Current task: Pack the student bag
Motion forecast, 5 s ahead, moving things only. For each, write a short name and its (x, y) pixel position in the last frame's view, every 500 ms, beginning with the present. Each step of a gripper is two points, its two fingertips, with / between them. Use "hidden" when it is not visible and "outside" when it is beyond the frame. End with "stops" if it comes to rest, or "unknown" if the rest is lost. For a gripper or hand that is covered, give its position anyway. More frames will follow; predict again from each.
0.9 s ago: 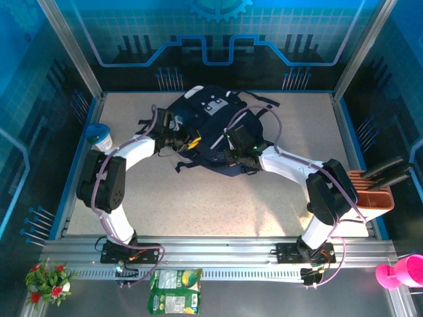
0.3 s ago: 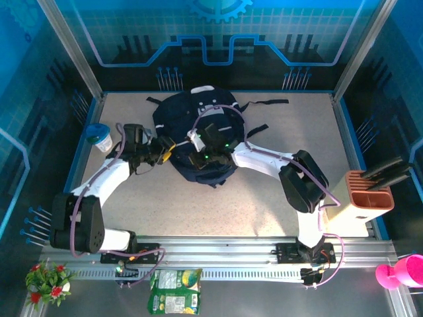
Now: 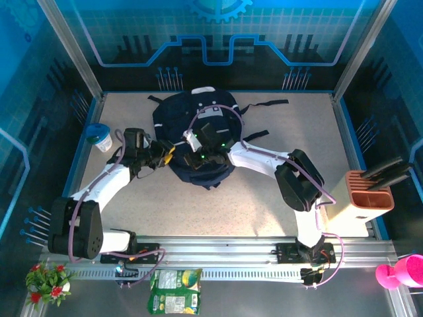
left gripper: (175, 149)/(174, 147) (179, 152)/(178, 150) (180, 153)/(179, 151) (179, 152)/(178, 150) (178, 151)/(176, 149) (174, 149)/(167, 146) (164, 142)/(148, 139) (152, 142)/(124, 148) (150, 153)/(118, 162) (157, 153)/(125, 156) (159, 149)/(128, 153)
right gripper: (188, 163)/(190, 160) (188, 163)/(190, 160) (206, 160)/(208, 158) (221, 152)/(223, 150) (231, 144)/(233, 141) (237, 135)/(242, 134) (252, 130)/(263, 132) (272, 138)/(301, 140) (283, 150)/(318, 152) (280, 150)/(314, 151) (274, 148)/(309, 148)

